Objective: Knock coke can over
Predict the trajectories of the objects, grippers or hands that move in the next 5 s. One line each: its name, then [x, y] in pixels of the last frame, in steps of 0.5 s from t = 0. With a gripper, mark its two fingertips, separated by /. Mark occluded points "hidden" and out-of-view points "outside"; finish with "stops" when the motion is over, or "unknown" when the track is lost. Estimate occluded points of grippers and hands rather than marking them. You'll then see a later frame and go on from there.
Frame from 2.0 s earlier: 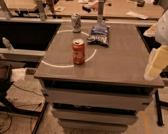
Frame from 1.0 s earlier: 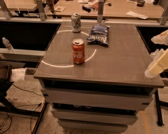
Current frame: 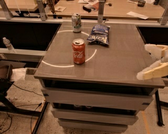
red coke can: [78, 52] [78, 52] [78, 52] [78, 52] [78, 52] [78, 52] [78, 52] [78, 52] [78, 52] [78, 51] [77, 48]
robot gripper: [138, 77]/[145, 47] [135, 76]/[141, 46] [129, 75]/[136, 47] [121, 74]/[129, 47] [112, 72]/[121, 47] [103, 70]/[113, 48] [93, 67]/[105, 46] [86, 64]/[98, 45] [80, 62]/[91, 42] [74, 57]/[85, 40] [69, 50]/[78, 39]

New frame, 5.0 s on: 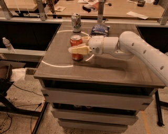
red coke can: [77, 48] [78, 44] [81, 40] [85, 40] [88, 42] [89, 43] [89, 43] [86, 42] [83, 45] [86, 49] [88, 53]
robot gripper: [69, 50]/[78, 39] [71, 47]/[80, 36] [75, 45]/[81, 30] [80, 48]/[79, 32] [85, 51]/[81, 36] [88, 53]/[81, 38] [89, 53]/[81, 39] [87, 51]/[76, 38] [88, 52]/[73, 43] [93, 55]/[77, 49] [96, 57]/[80, 53]

